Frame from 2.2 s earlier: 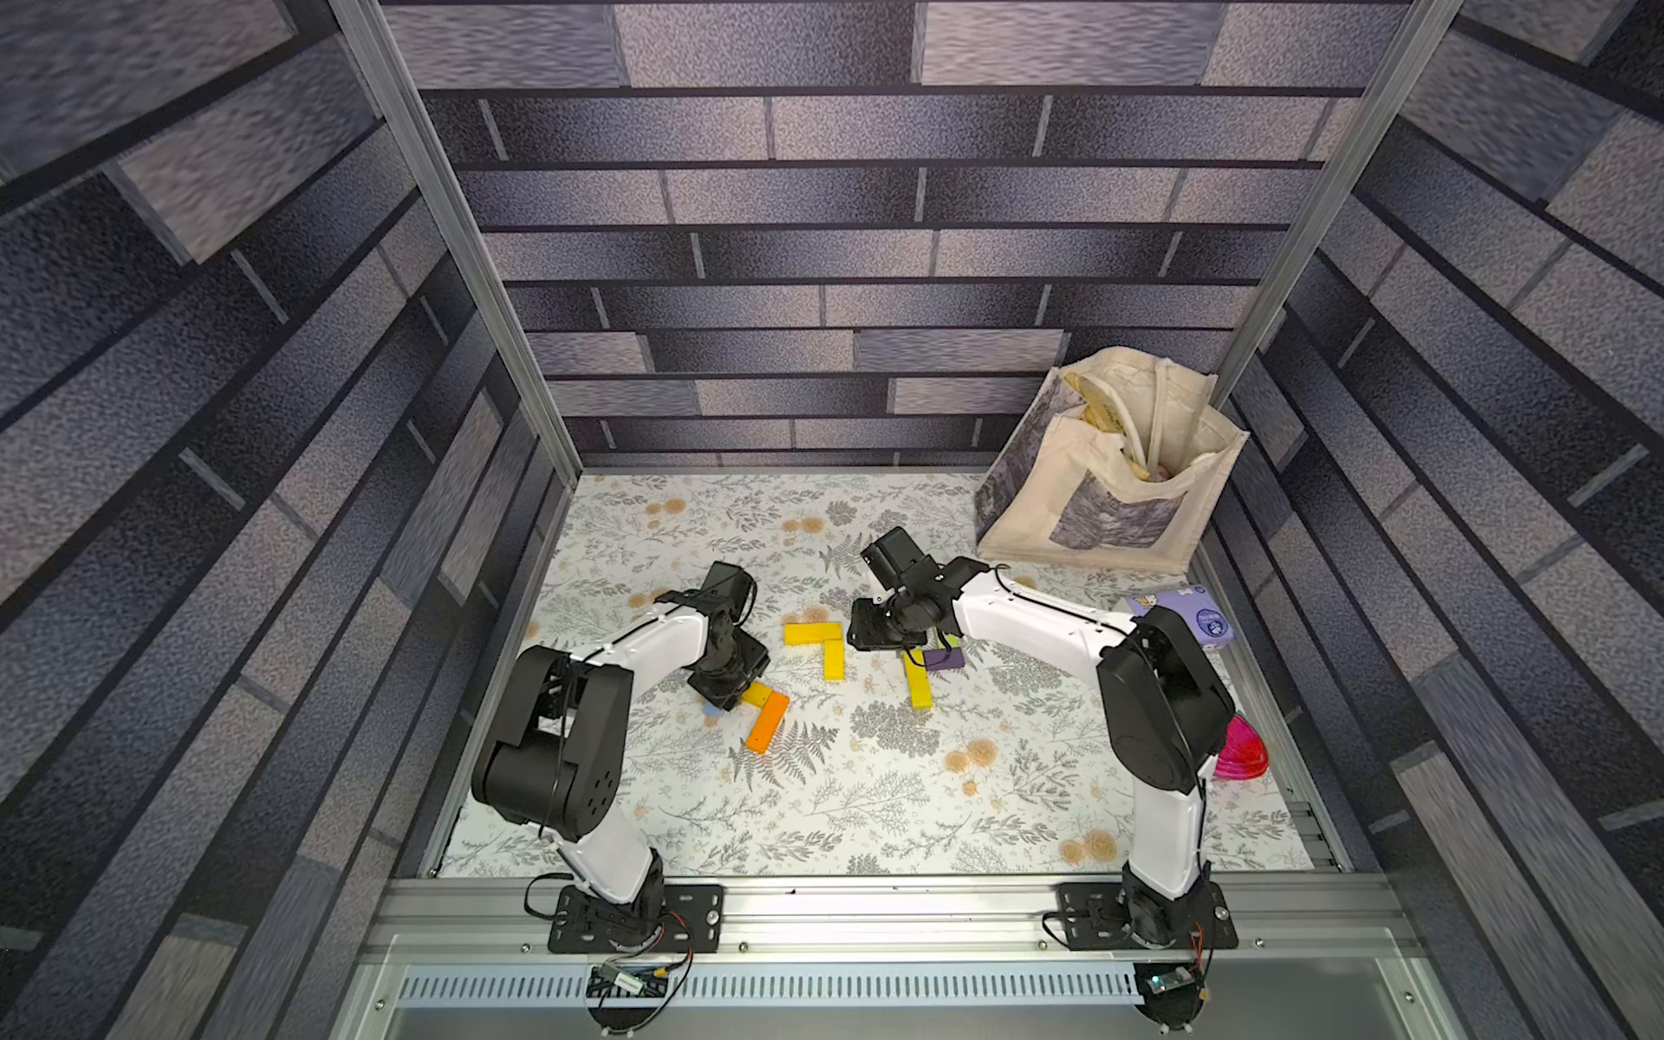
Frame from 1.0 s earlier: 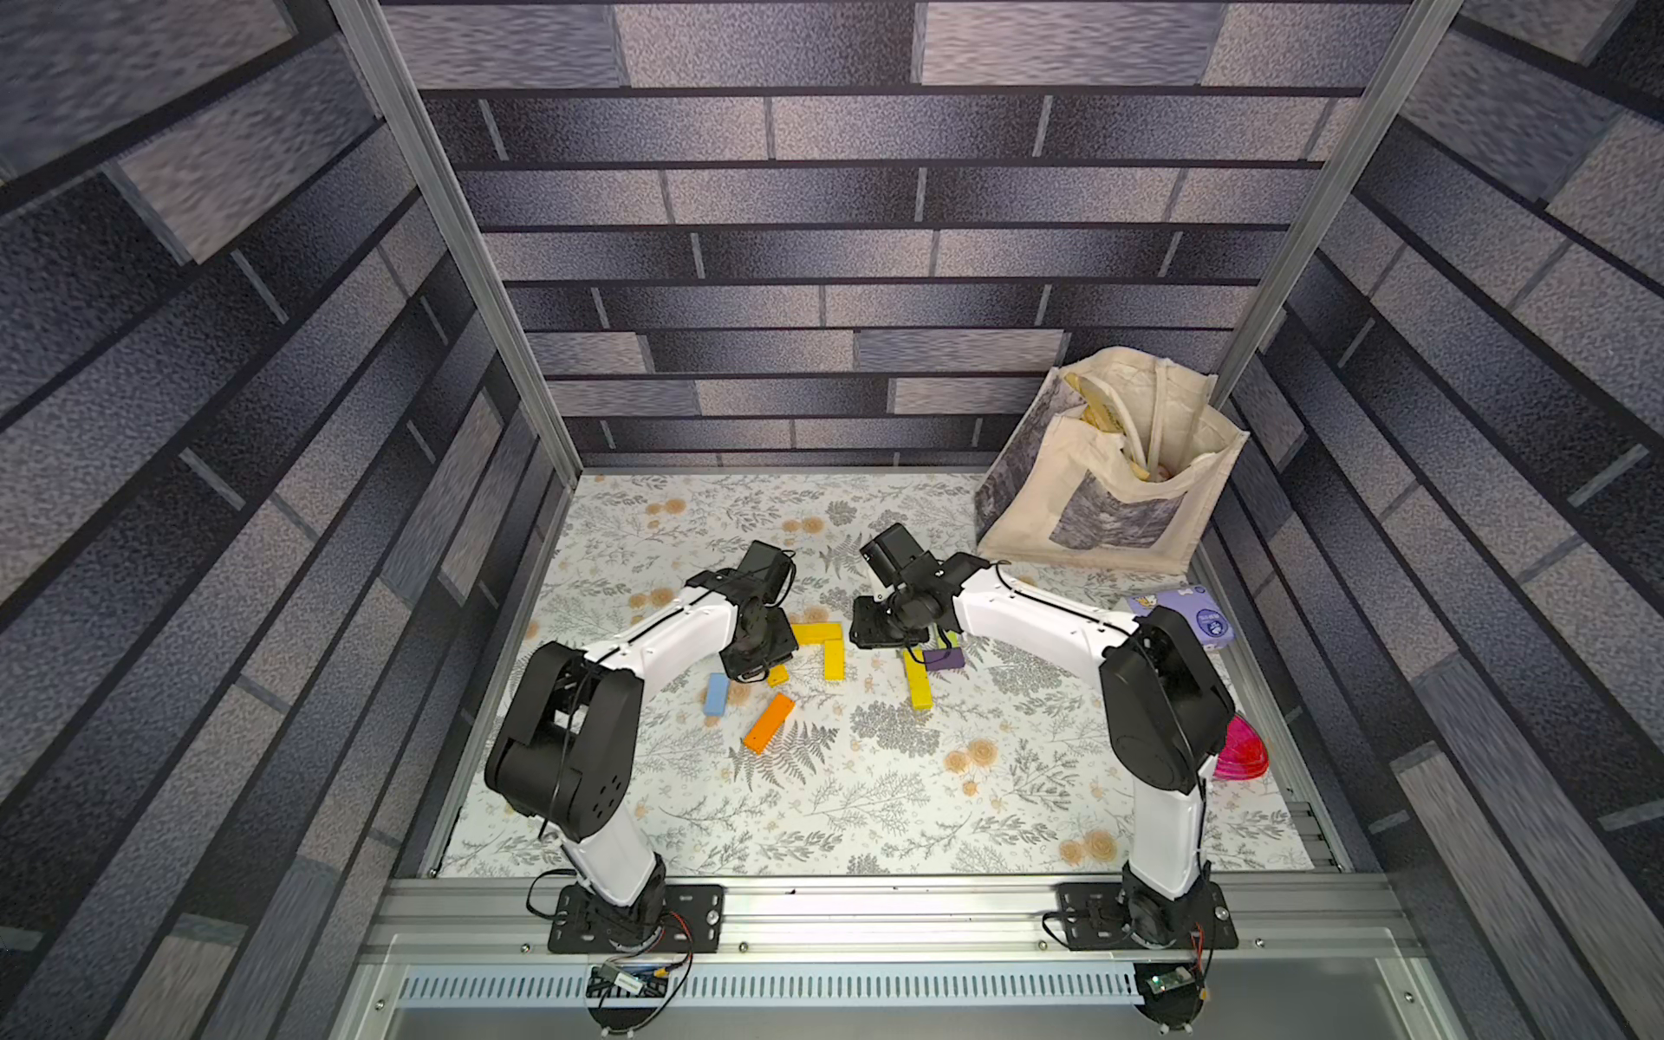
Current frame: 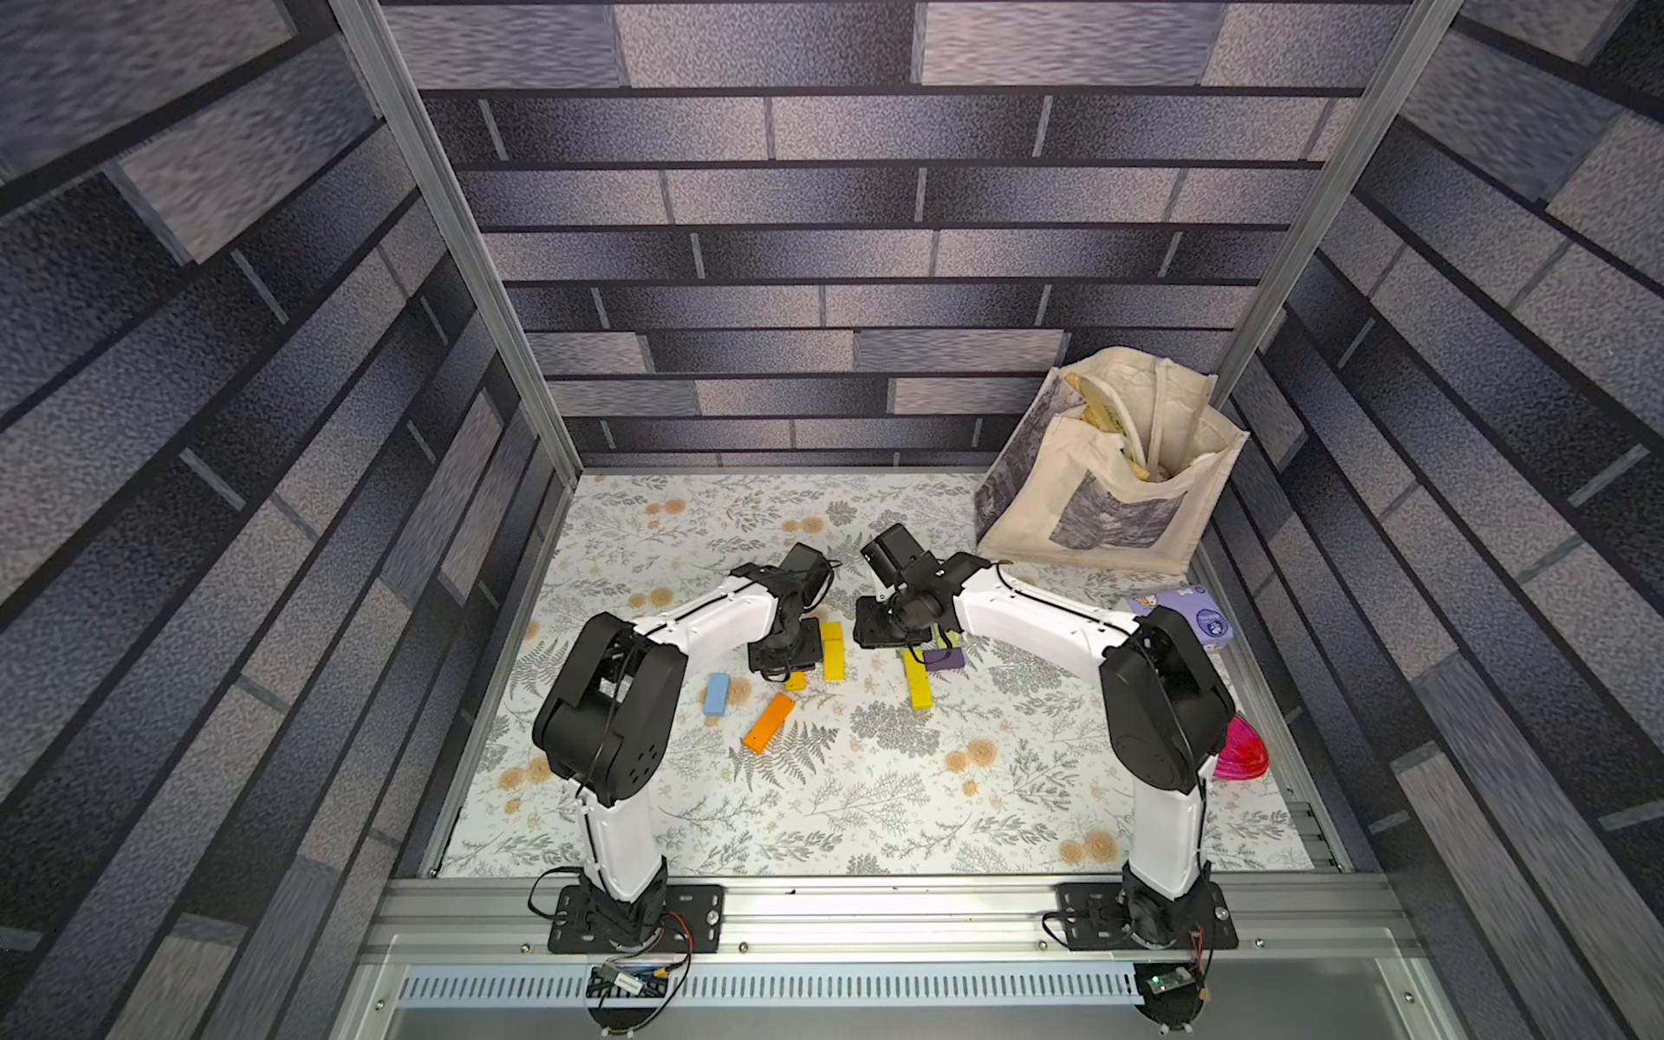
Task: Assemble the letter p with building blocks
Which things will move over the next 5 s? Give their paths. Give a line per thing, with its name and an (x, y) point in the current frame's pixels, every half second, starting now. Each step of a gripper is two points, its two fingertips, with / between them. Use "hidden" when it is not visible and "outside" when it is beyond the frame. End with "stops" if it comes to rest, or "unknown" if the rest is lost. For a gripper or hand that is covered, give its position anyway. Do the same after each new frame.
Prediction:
robot's left gripper: (784, 668)/(802, 666) (779, 672)/(803, 670) (784, 668)/(802, 666) (783, 667)/(801, 665) (782, 662)/(800, 660) (783, 658)/(801, 656) (780, 656)/(803, 654) (763, 630)/(798, 624) (697, 666)/(735, 650) (704, 686)/(743, 673) (698, 694)/(735, 681)
robot's right gripper: (857, 635)/(880, 634) (857, 635)/(881, 634) (858, 637)/(882, 636) (859, 637)/(882, 636) (859, 636)/(883, 636) (859, 634)/(883, 633) (859, 633)/(883, 632) (858, 634)/(882, 633) (826, 653)/(851, 648) (811, 665)/(836, 654) (825, 653)/(851, 645)

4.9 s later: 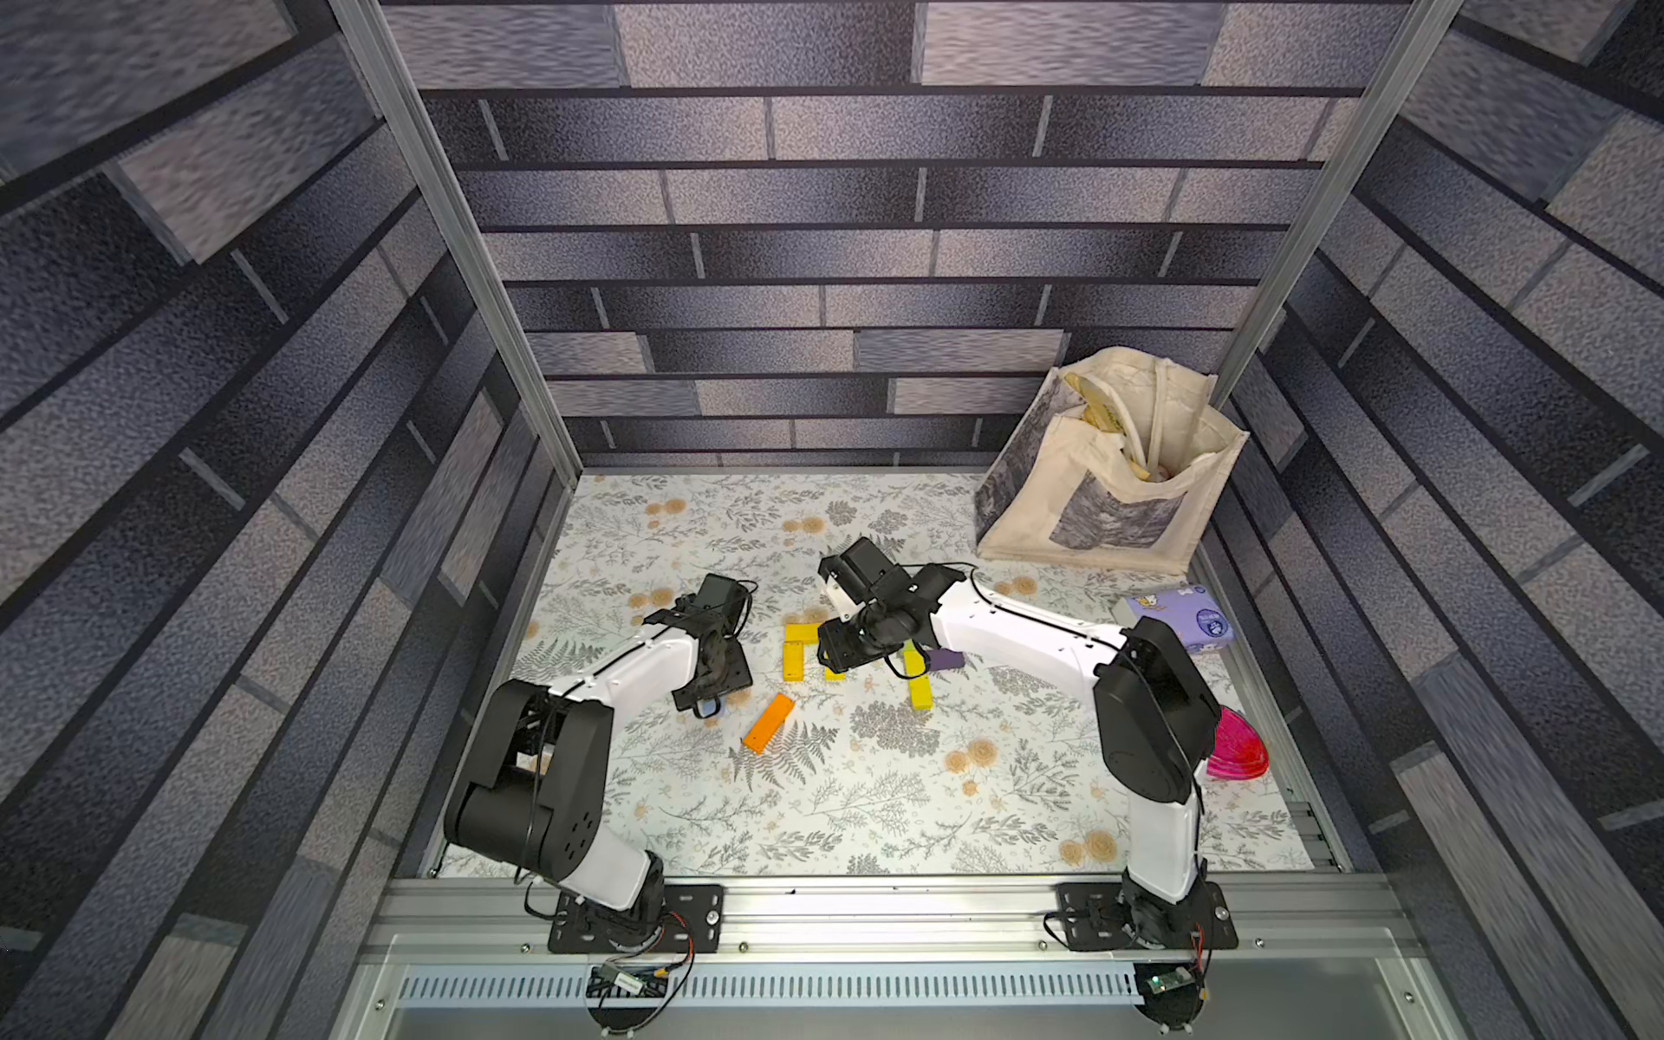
light blue block: (715, 694) (715, 694) hidden hidden hidden (842, 720) stops
robot's left gripper: (696, 693)/(735, 679) (711, 695)/(728, 690) (788, 654)/(806, 661) (828, 685)/(841, 702) (827, 684)/(850, 715) (834, 709)/(848, 711) (803, 732)/(803, 732) (801, 734)/(801, 734) (817, 720)/(817, 720) stops
robot's right gripper: (822, 656)/(847, 647) (847, 650)/(873, 642) (913, 614)/(941, 615) (933, 611)/(962, 616) (926, 614)/(955, 619) (889, 673)/(898, 674) (879, 709)/(879, 709) (868, 711)/(869, 711) stops

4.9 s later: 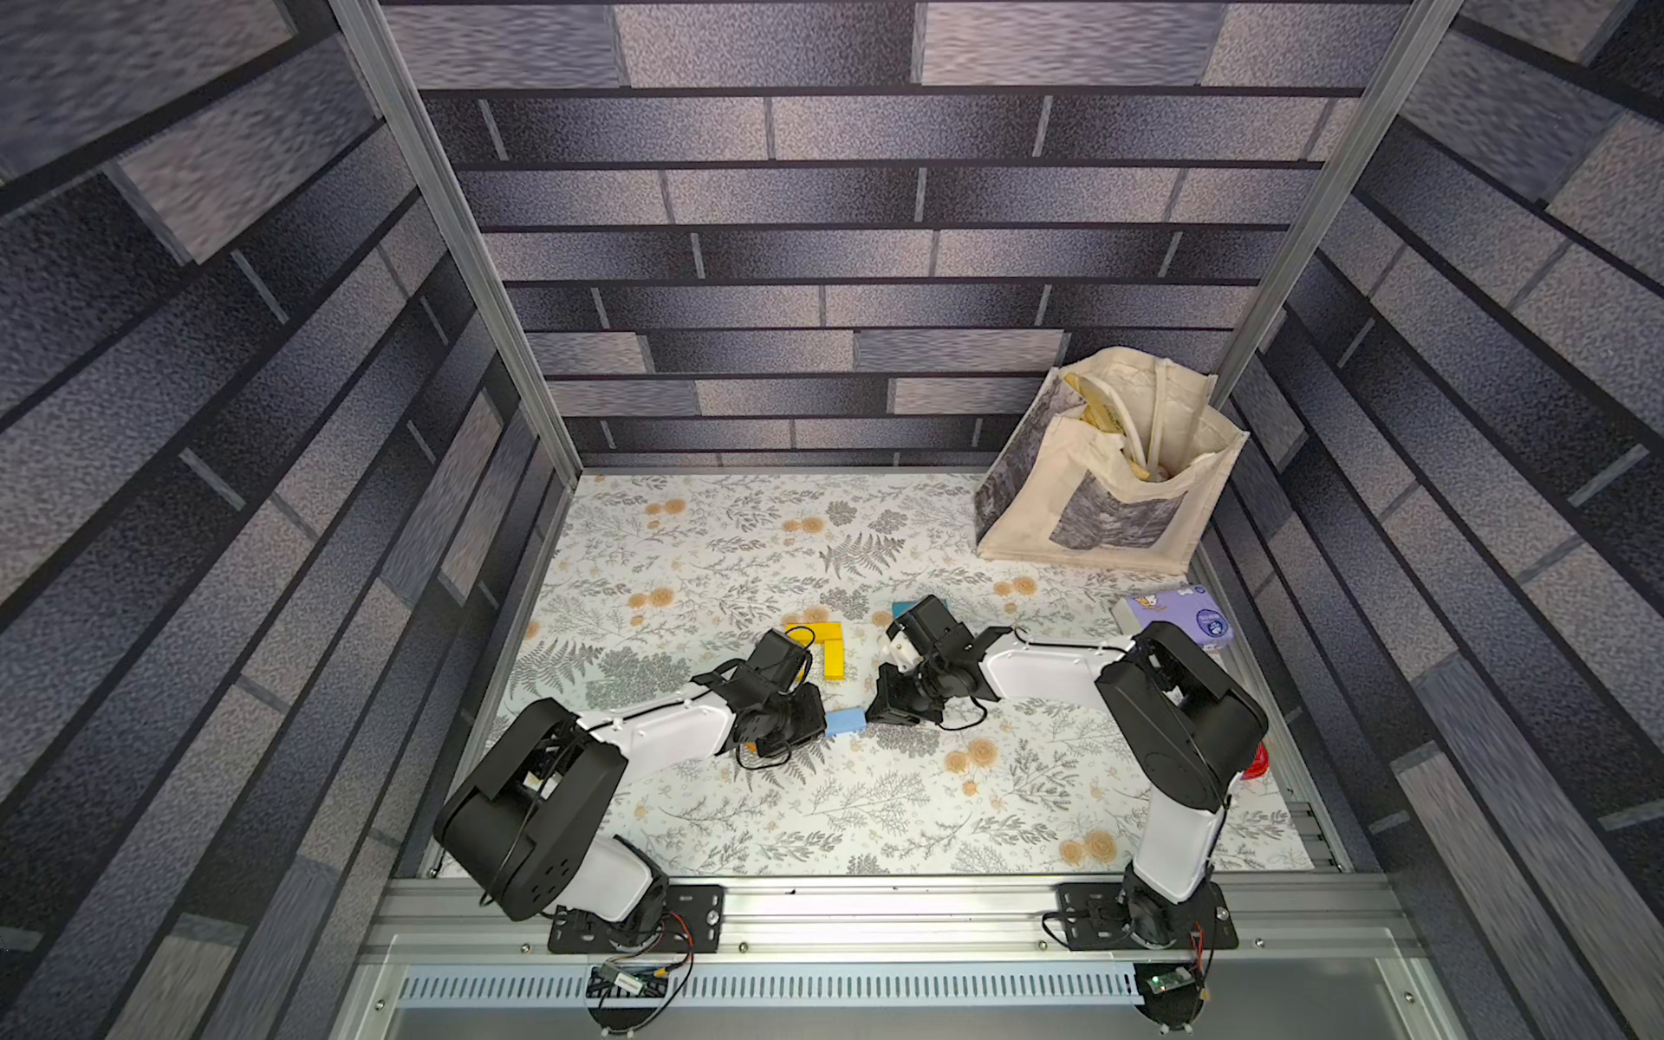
light blue block: (845, 720) (840, 712) (831, 700) (827, 692) stops
robot's left gripper: (821, 731)/(822, 730) (817, 721)/(817, 721) (807, 706)/(807, 706) (805, 696)/(805, 696) (804, 695)/(804, 694) (804, 695)/(804, 695) (803, 695)/(804, 694) (802, 693)/(802, 693) (802, 693)/(802, 692) (794, 700)/(794, 700) (761, 699)/(791, 689)
robot's right gripper: (866, 720)/(867, 720) (861, 716)/(861, 716) (850, 704)/(850, 705) (847, 696)/(847, 696) (847, 695)/(847, 695) (846, 695)/(847, 695) (846, 694)/(846, 694) (844, 693)/(844, 693) (845, 692)/(845, 693) (848, 691)/(849, 691) (854, 676)/(861, 677)

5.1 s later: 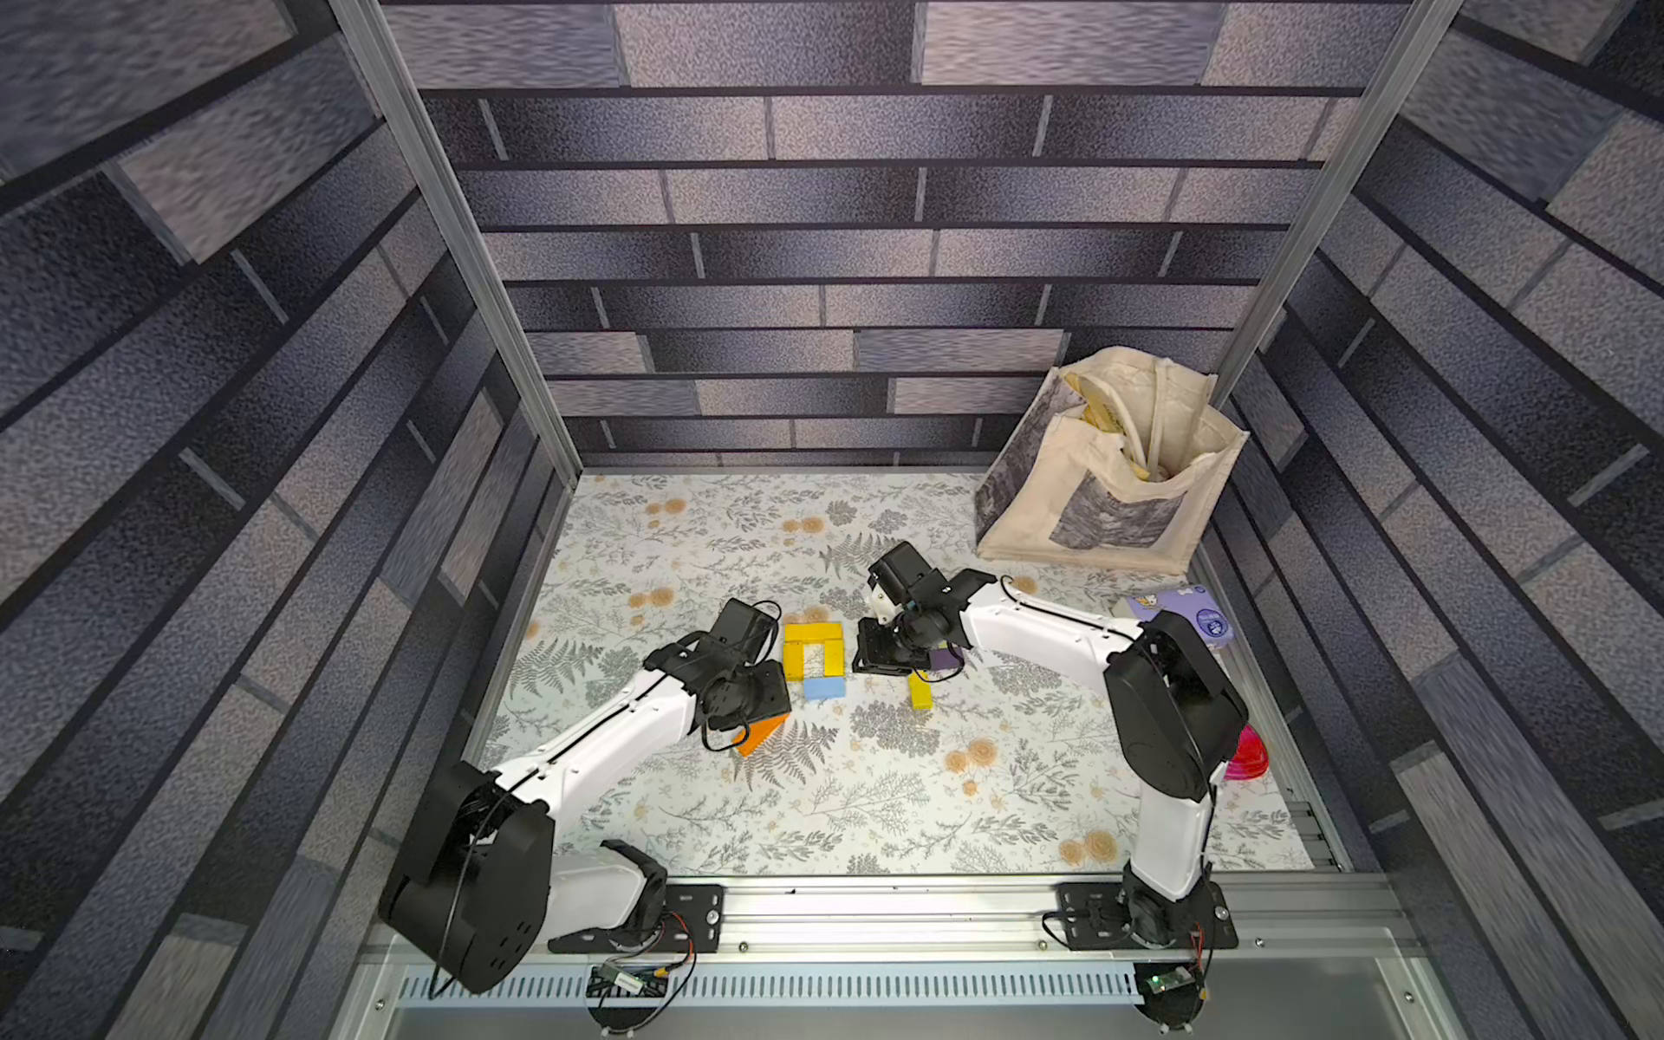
long orange block: (759, 731) (768, 725) (770, 725) hidden (780, 726) (789, 718) stops
robot's left gripper: (753, 709)/(788, 698) (735, 742)/(773, 732) (731, 729)/(780, 724) (755, 731)/(782, 732) (768, 729)/(786, 727) (784, 719)/(801, 717) (776, 718)/(810, 712) (742, 668)/(795, 655) (650, 589)/(714, 582) (620, 591)/(684, 583) (622, 619)/(683, 608)
robot's right gripper: (852, 670)/(863, 670) (850, 660)/(868, 660) (850, 655)/(869, 655) (851, 654)/(870, 654) (859, 662)/(879, 662) (871, 652)/(890, 653) (872, 651)/(891, 652) (867, 635)/(907, 635) (1036, 548)/(1102, 552) (1042, 567)/(1106, 568) (1080, 592)/(1145, 601)

